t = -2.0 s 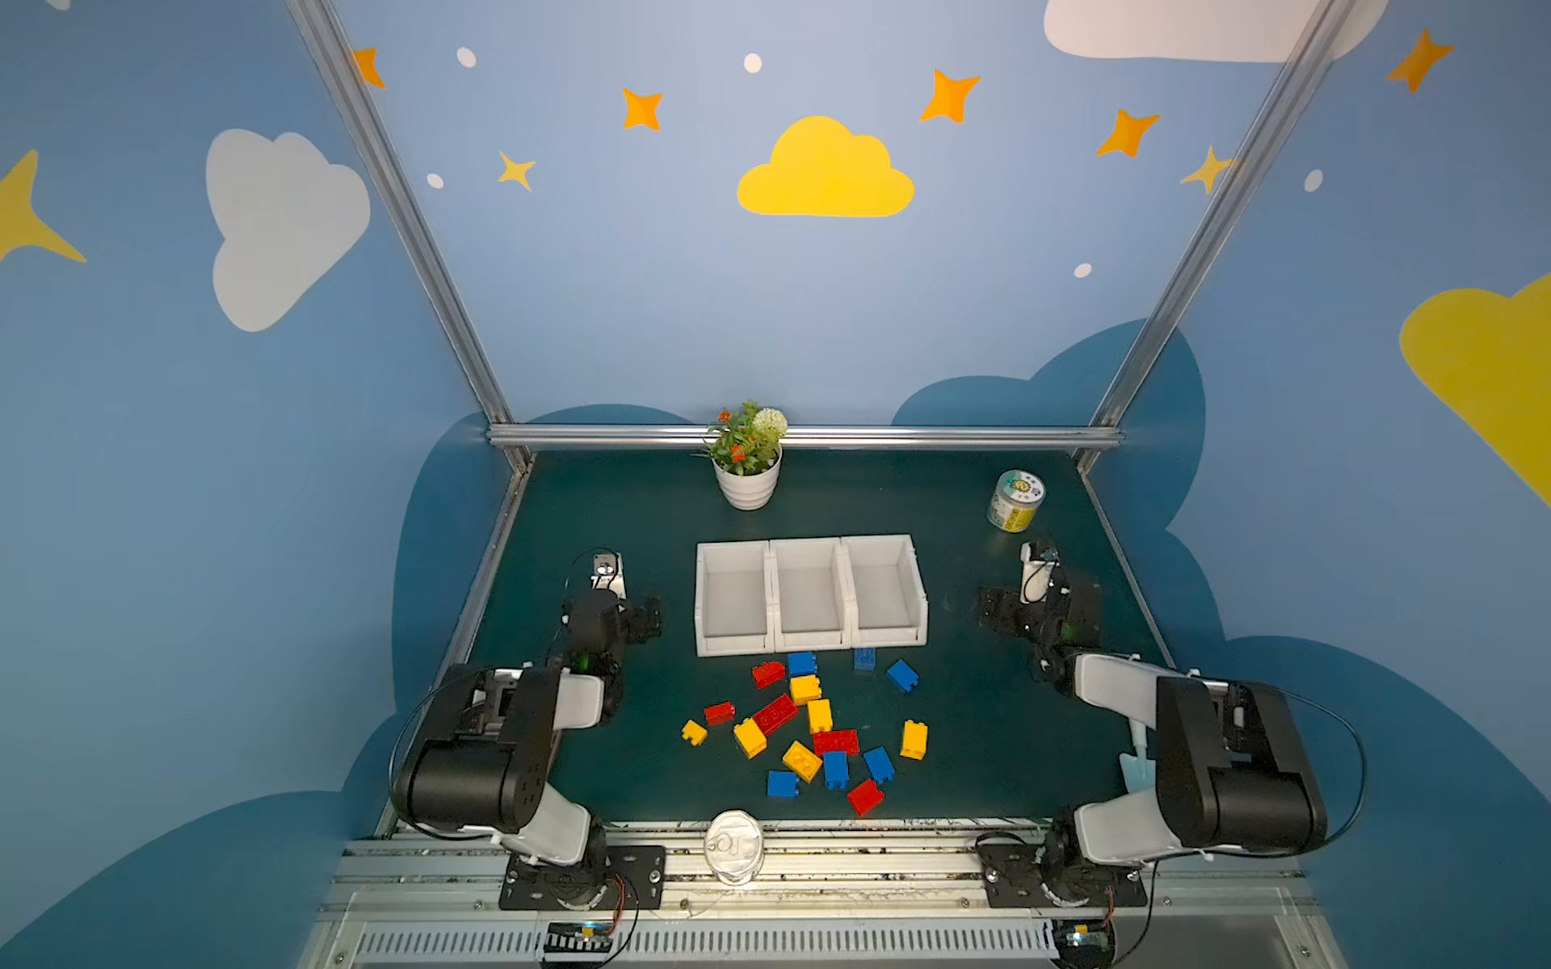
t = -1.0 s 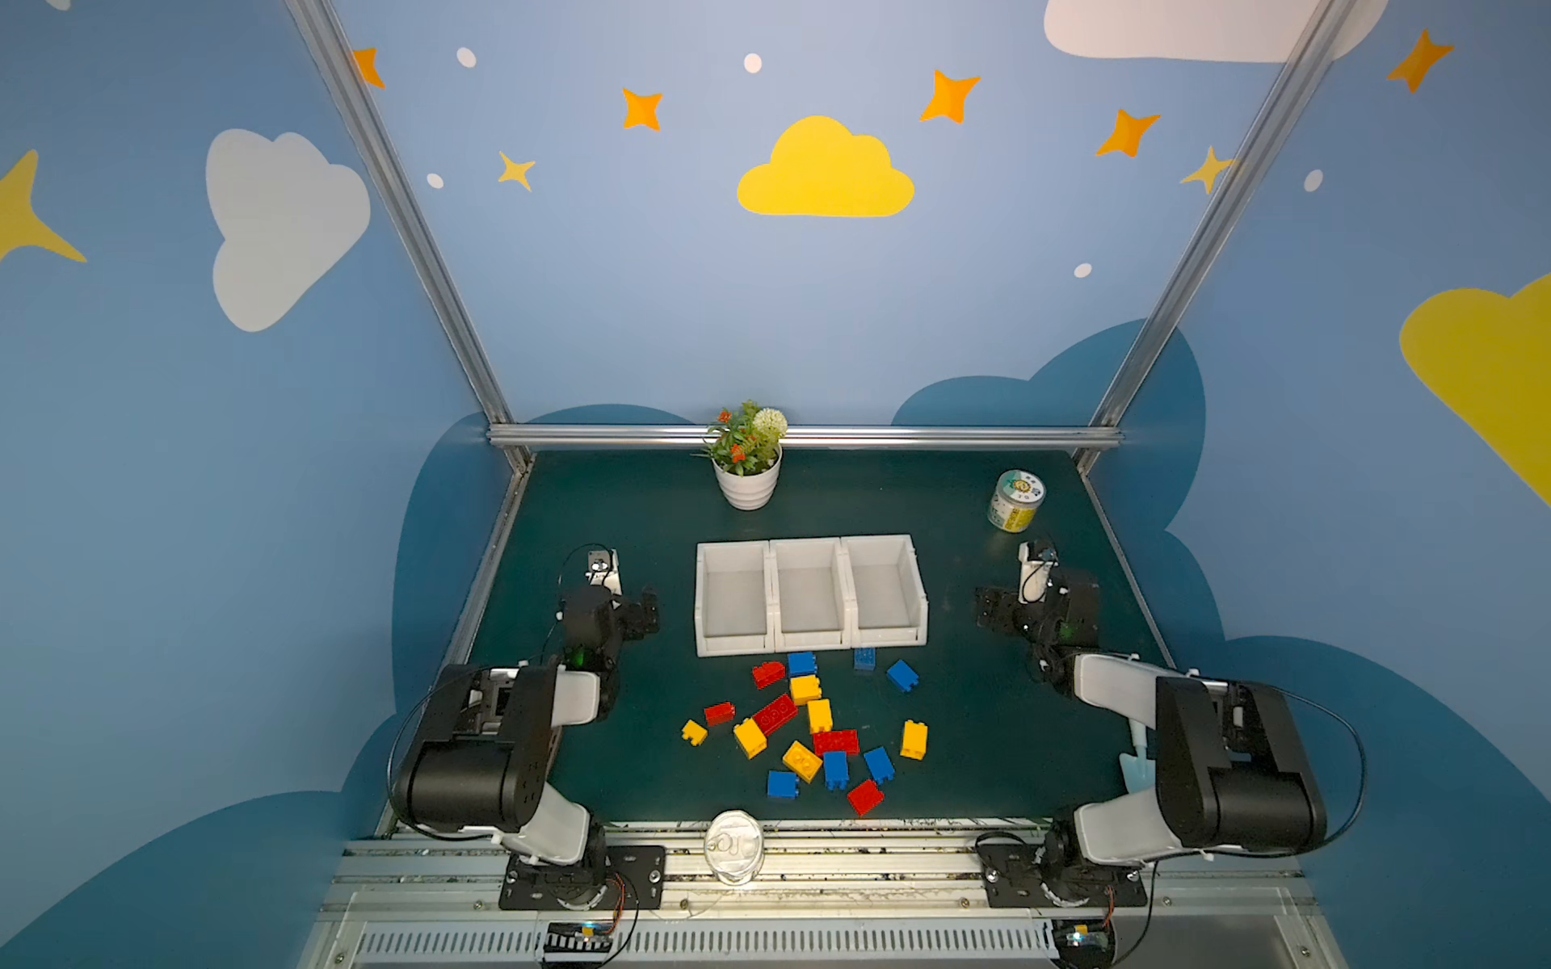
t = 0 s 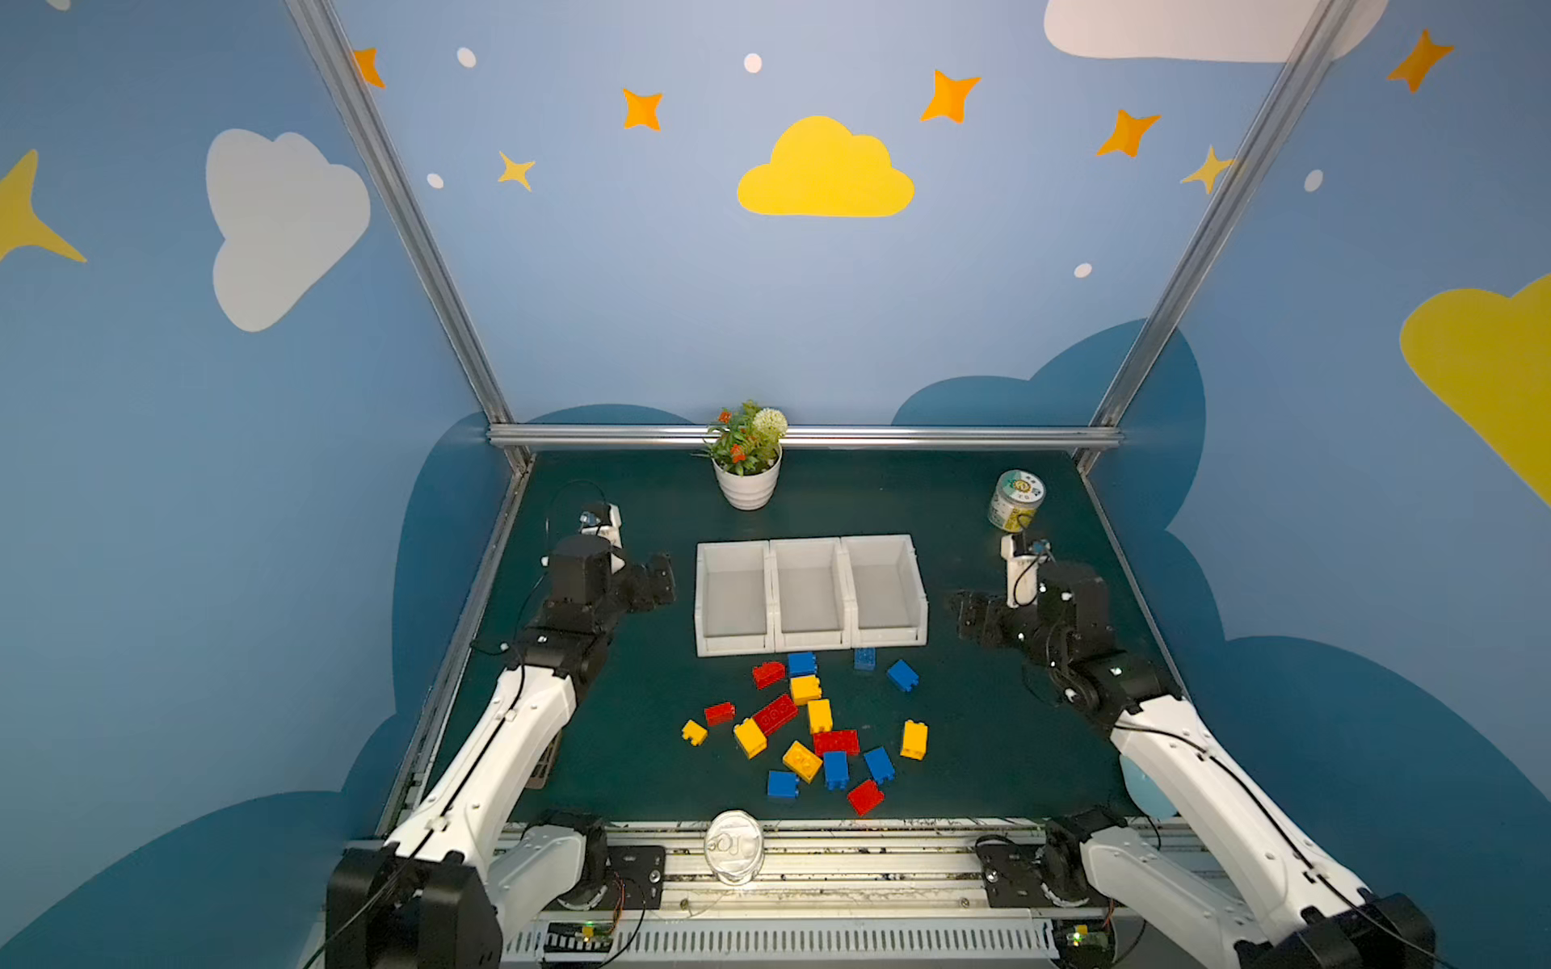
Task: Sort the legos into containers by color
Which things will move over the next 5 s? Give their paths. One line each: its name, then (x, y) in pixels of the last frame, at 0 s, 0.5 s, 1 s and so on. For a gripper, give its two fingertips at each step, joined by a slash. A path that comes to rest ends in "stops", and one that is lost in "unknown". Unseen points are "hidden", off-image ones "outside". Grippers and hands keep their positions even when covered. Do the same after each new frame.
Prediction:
yellow lego brick: (914, 739) (914, 739) (914, 739) (914, 739) hidden (880, 586) (870, 598) stops
left gripper: (671, 562)/(674, 598) (713, 632)/(715, 669) (715, 642)/(720, 681) (712, 648)/(718, 687) (705, 658)/(712, 698) (698, 673)/(705, 717) (698, 681)/(705, 724) (698, 681)/(705, 724) (740, 669)/(738, 715) (787, 674)/(773, 715) (797, 700)/(773, 729)
right gripper: (957, 598)/(960, 635) (916, 686)/(916, 724) (906, 723)/(924, 753) (899, 704)/(919, 717) (880, 623)/(896, 639) (868, 579)/(892, 586) (860, 586)/(889, 591) (885, 564)/(885, 603) (924, 622)/(922, 660) (941, 646)/(938, 682) (943, 654)/(940, 690)

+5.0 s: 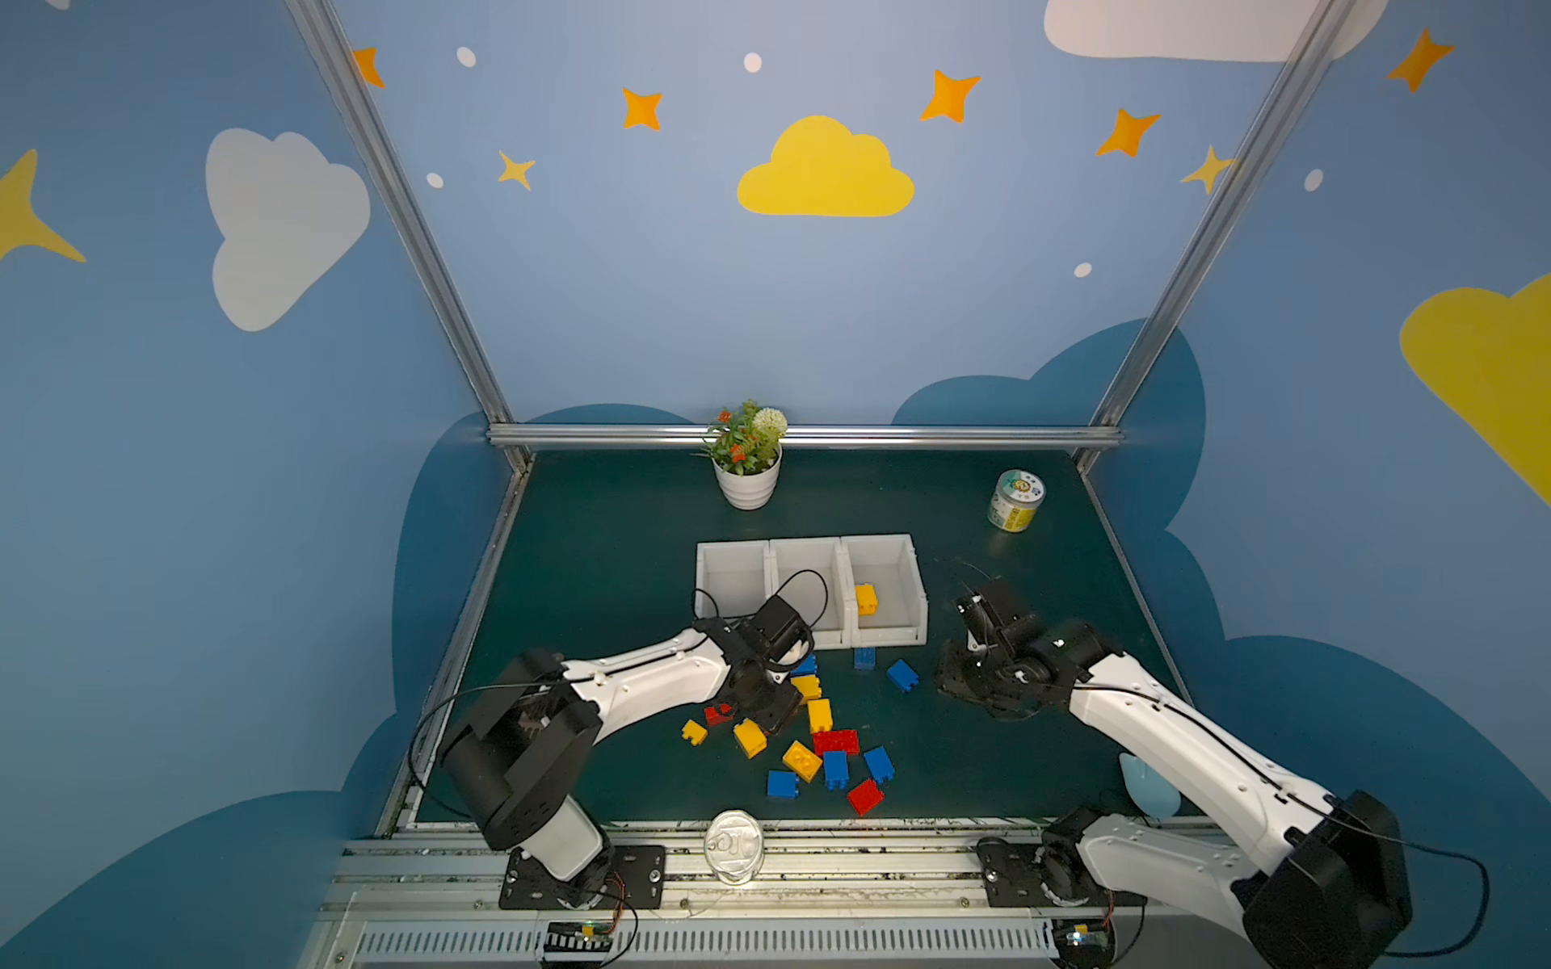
left gripper: (797, 700)/(773, 729) (788, 722)/(766, 710) (785, 722)/(766, 710) (830, 641)/(811, 634) (826, 601)/(807, 594) (826, 618)/(795, 610) (783, 623)/(775, 664) (756, 640)/(751, 683) (750, 644)/(745, 689) stops
right gripper: (943, 654)/(940, 690) (945, 654)/(943, 693) (945, 654)/(943, 693) (946, 652)/(944, 691) (950, 656)/(948, 695) (955, 664)/(952, 703) (945, 676)/(943, 712) (902, 666)/(904, 700) (887, 660)/(904, 688) (886, 666)/(908, 682) (876, 664)/(897, 669)

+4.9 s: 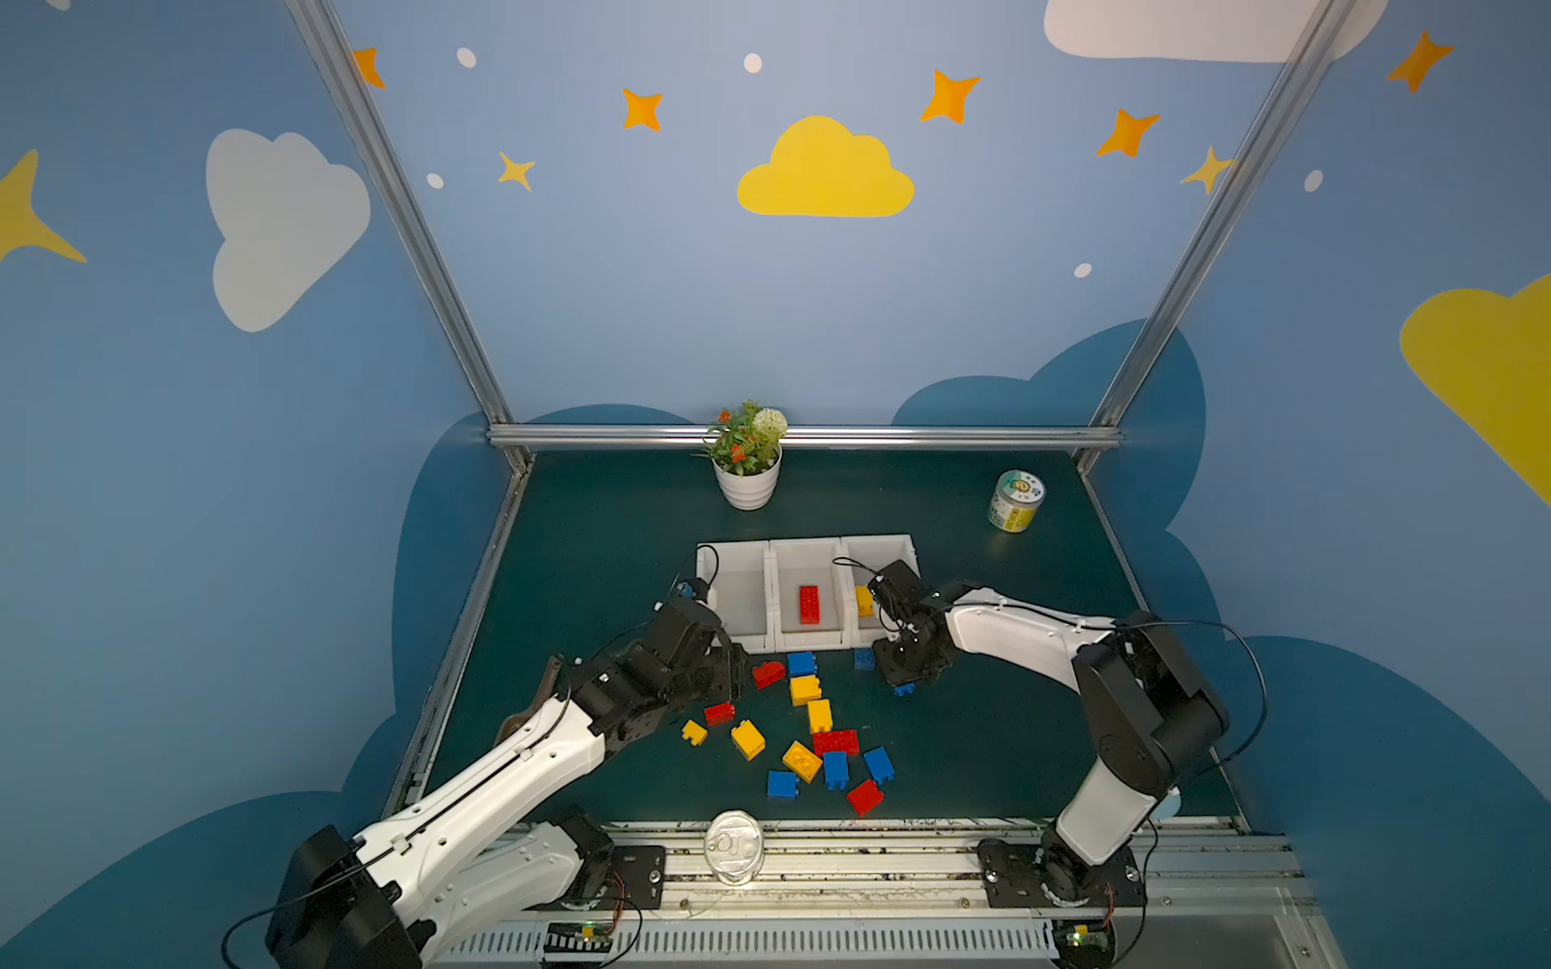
blue lego brick: (902, 683) (830, 623) (771, 600) hidden hidden (746, 598) (746, 598) (746, 598) (746, 598) (746, 598) hidden
left gripper: (746, 647)/(739, 693) (731, 654)/(730, 700) (716, 666)/(719, 712) (710, 676)/(713, 722) (715, 683)/(715, 728) (727, 695)/(720, 736) (738, 696)/(729, 729) (733, 702)/(725, 729) (729, 705)/(724, 727) (745, 693)/(742, 713) (778, 664)/(772, 684)
right gripper: (889, 676)/(911, 681) (821, 615)/(840, 623) (760, 592)/(780, 600) (736, 592)/(755, 609) (757, 592)/(771, 624) (821, 624)/(831, 663) (854, 637)/(864, 679) (858, 637)/(868, 680) (860, 637)/(870, 681) (864, 635)/(873, 680) (880, 637)/(887, 683)

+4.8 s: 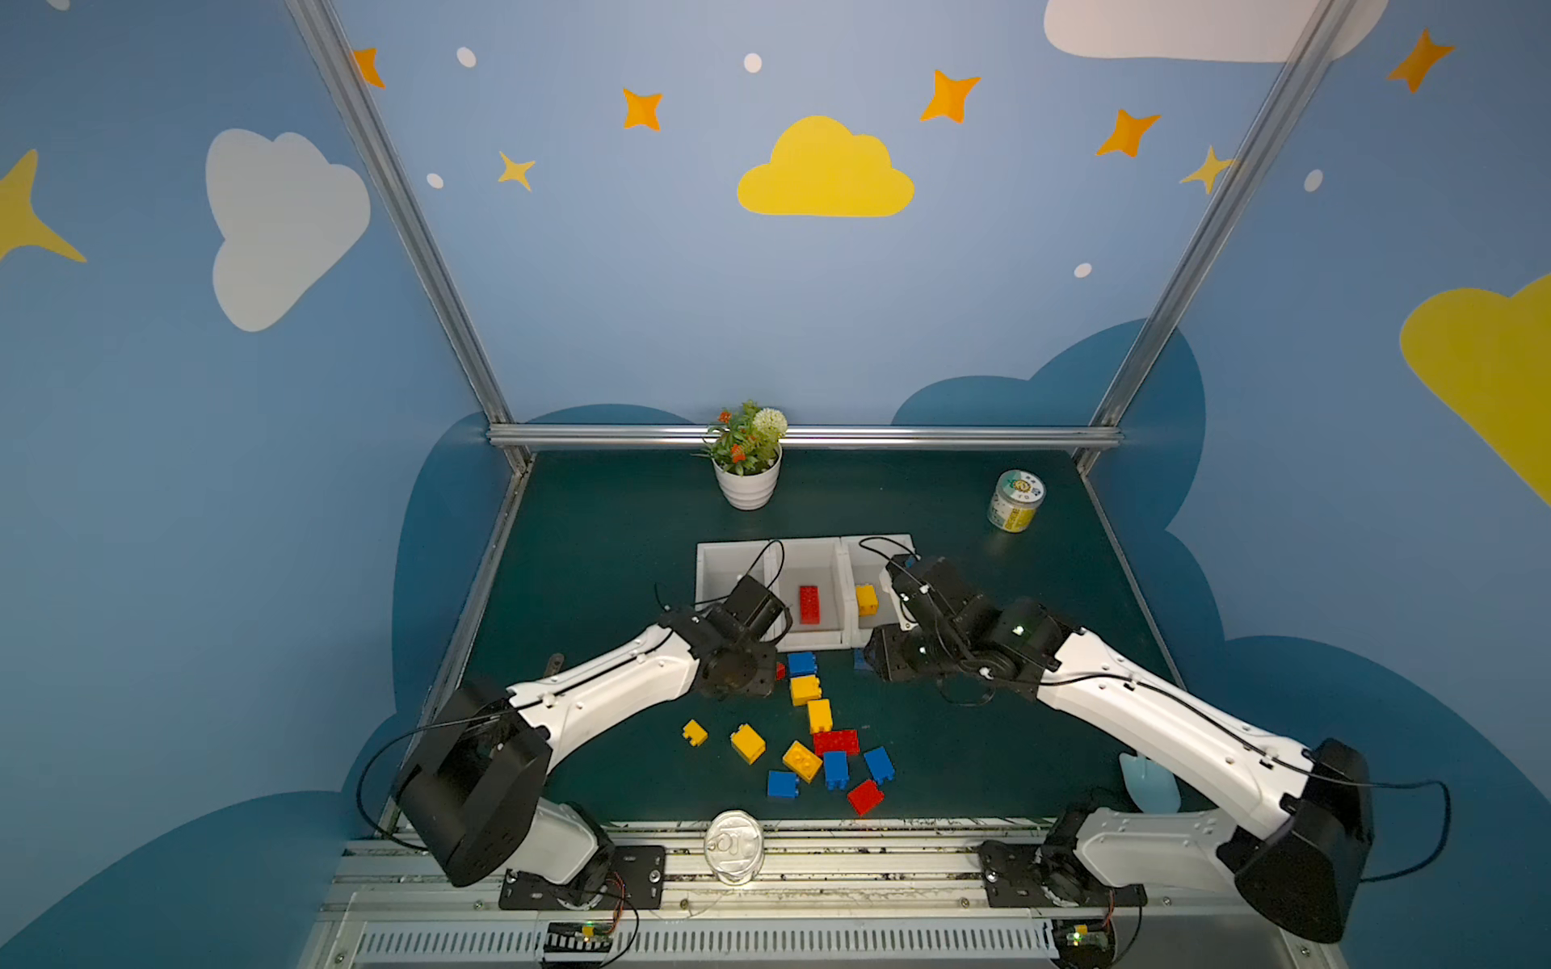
yellow lego brick: (819, 715) (819, 715) (819, 715) (819, 715) (819, 715) (819, 715) hidden hidden hidden (894, 596) (892, 606)
left gripper: (768, 676)/(763, 695) (792, 646)/(786, 666) (817, 616)/(808, 637) (811, 607)/(803, 632) (761, 629)/(755, 663) (710, 652)/(708, 693) (705, 654)/(703, 695) (704, 658)/(703, 699) (702, 662)/(702, 703) (700, 666)/(700, 707) (700, 683)/(700, 723)
right gripper: (870, 632)/(877, 678) (895, 643)/(901, 690) (920, 655)/(926, 703) (914, 669)/(921, 712) (859, 688)/(874, 718) (805, 707)/(826, 724) (807, 715)/(834, 719) (843, 649)/(865, 659) (874, 594)/(893, 606) (882, 580)/(903, 589) (888, 567)/(894, 602)

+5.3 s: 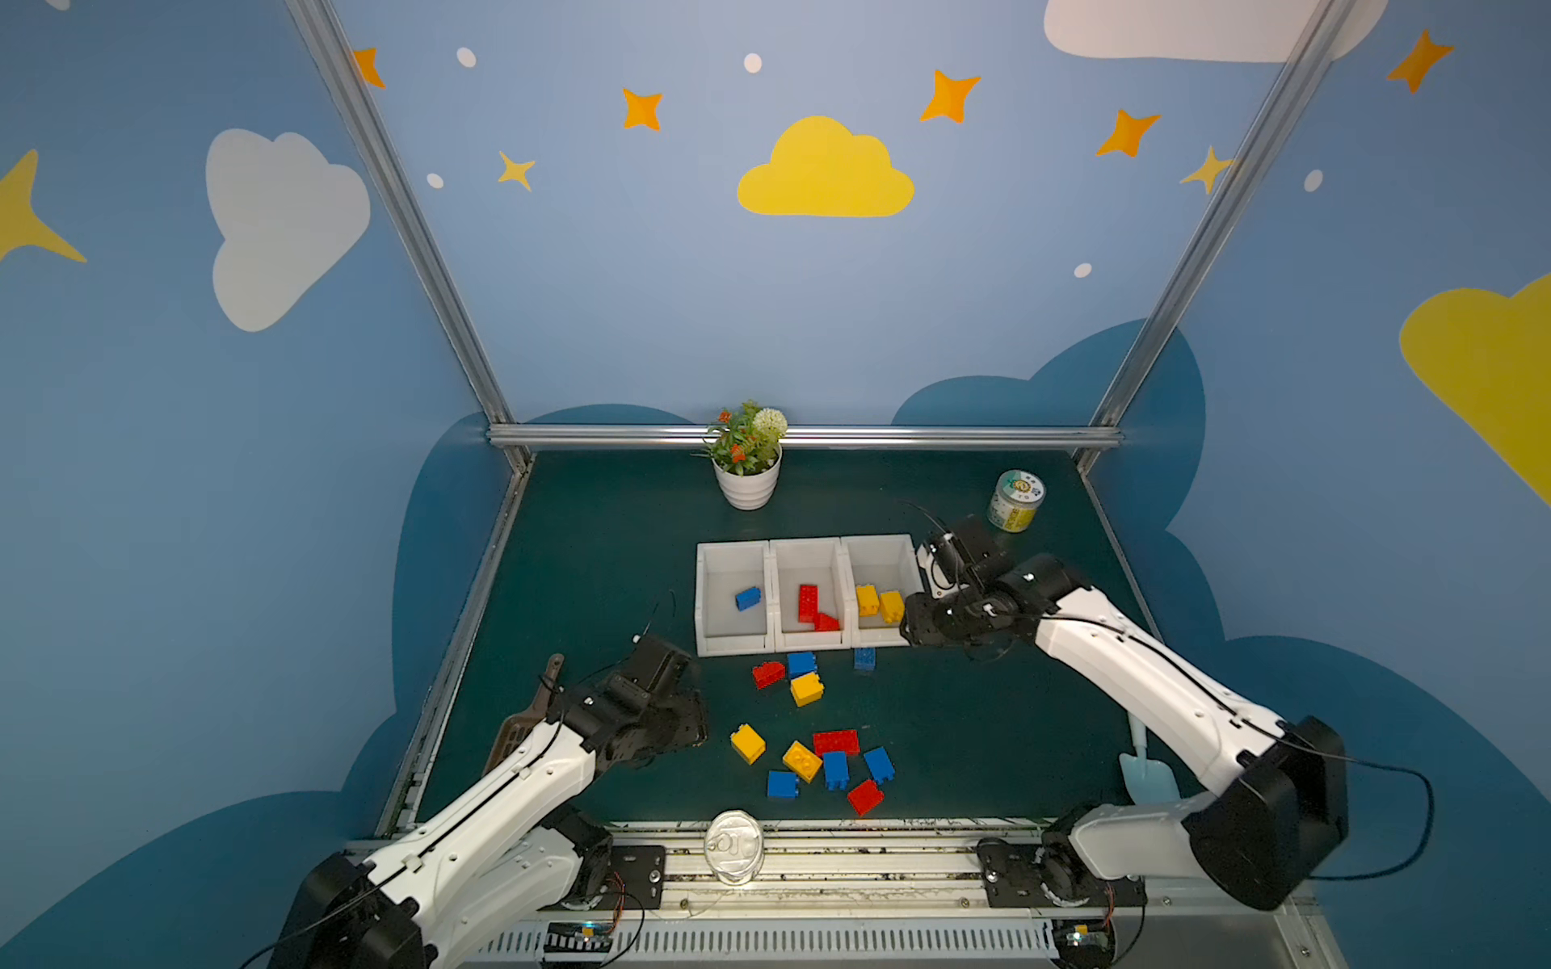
small yellow lego brick: hidden hidden (705, 734) (705, 734) (705, 734) hidden (877, 567) (888, 579) stops
left gripper: (700, 705)/(700, 741) (717, 715)/(708, 744) (717, 719)/(708, 744) (712, 723)/(706, 744) (742, 686)/(736, 704) (817, 607)/(809, 624) (885, 555)/(875, 572) (883, 550)/(875, 580) (848, 557)/(841, 598) (746, 608)/(742, 647) (720, 630)/(715, 671)
right gripper: (906, 603)/(909, 642) (933, 632)/(935, 673) (943, 642)/(945, 686) (944, 640)/(947, 684) (953, 640)/(957, 684) (963, 641)/(968, 687) (967, 644)/(972, 690) (969, 643)/(974, 689) (948, 656)/(950, 700) (880, 688)/(882, 729) (824, 715)/(838, 741)

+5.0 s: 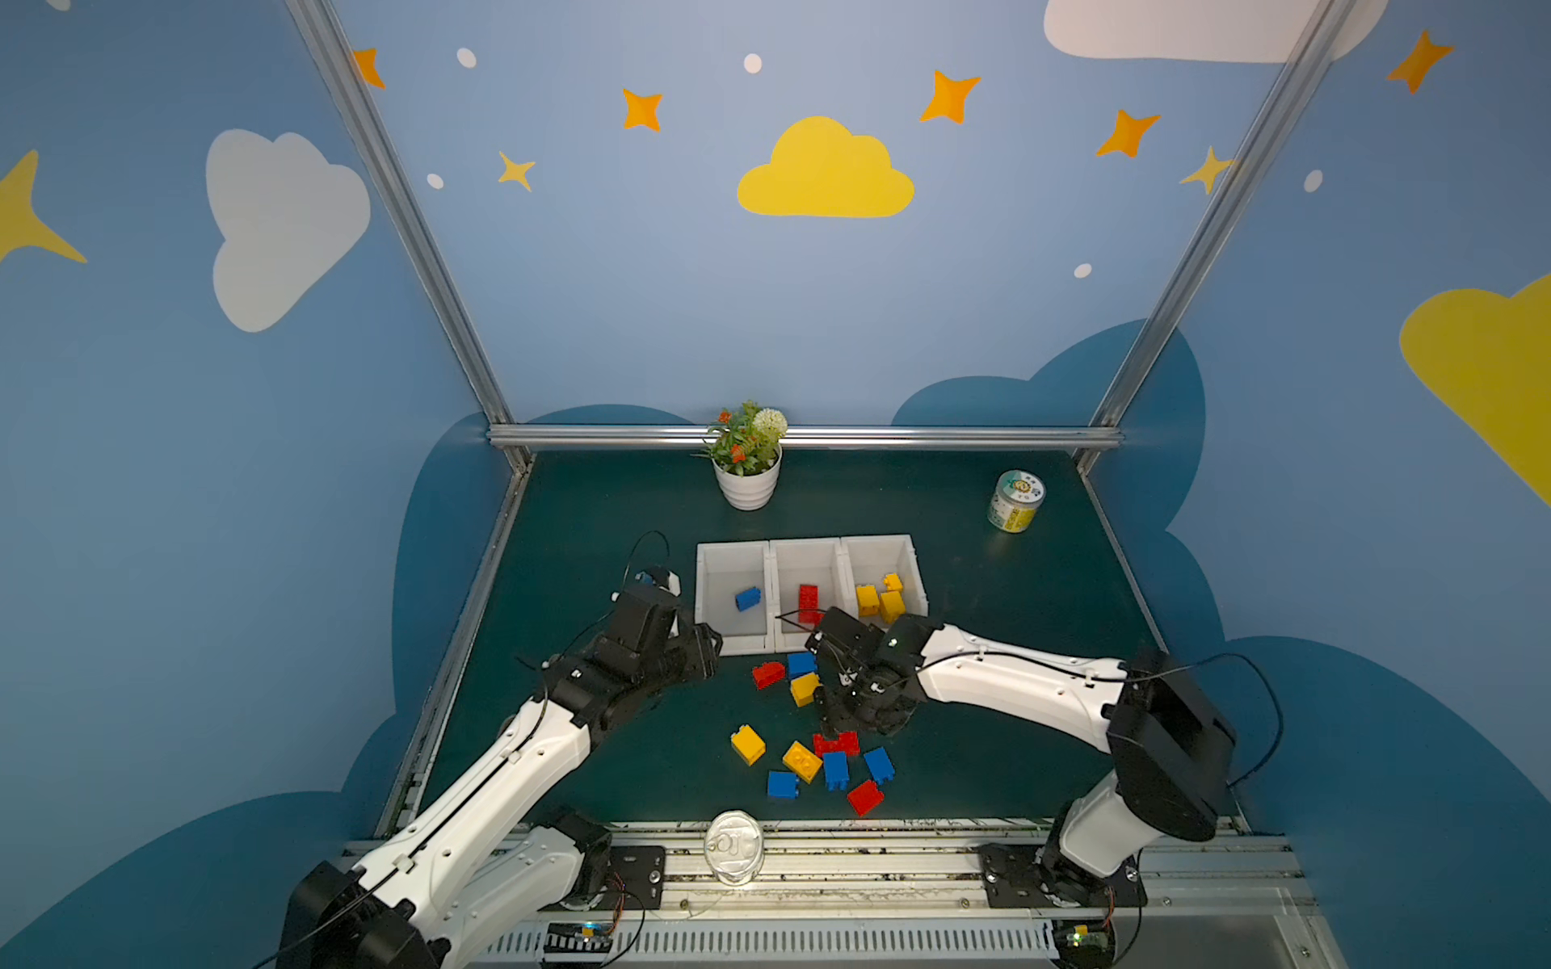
long red lego brick: (836, 741) (836, 741) (838, 743) (835, 707) (827, 645) (808, 589) stops
left gripper: (720, 630)/(715, 671) (713, 639)/(710, 682) (713, 641)/(710, 685) (711, 644)/(709, 688) (708, 649)/(706, 693) (700, 660)/(700, 704) (700, 667)/(700, 709) (721, 693)/(715, 737) (758, 718)/(743, 761) (773, 741)/(746, 761) (763, 739)/(744, 753)
right gripper: (824, 715)/(838, 741) (824, 719)/(836, 744) (831, 727)/(838, 749) (831, 694)/(835, 715) (822, 633)/(827, 652) (800, 571)/(807, 593) (790, 545)/(797, 579) (838, 579)/(843, 620) (899, 617)/(903, 664) (935, 635)/(938, 683) (938, 635)/(940, 686)

